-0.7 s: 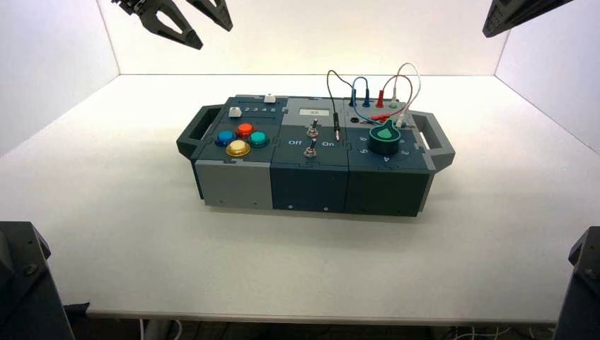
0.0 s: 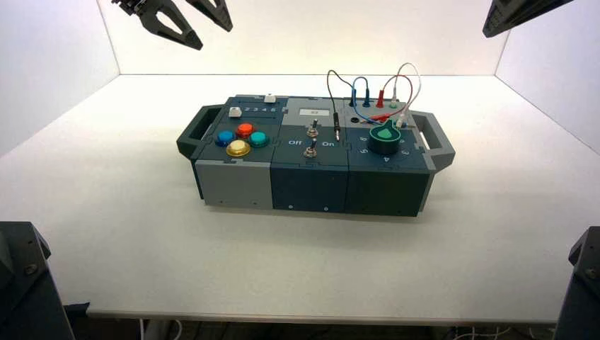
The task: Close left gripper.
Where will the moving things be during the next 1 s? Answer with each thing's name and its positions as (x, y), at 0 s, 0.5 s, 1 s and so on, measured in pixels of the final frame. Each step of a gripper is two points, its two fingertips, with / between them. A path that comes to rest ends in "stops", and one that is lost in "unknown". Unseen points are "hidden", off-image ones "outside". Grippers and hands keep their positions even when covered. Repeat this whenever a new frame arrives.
left gripper: (201, 48)/(231, 29) (207, 46)/(223, 35) (213, 49)/(219, 44)

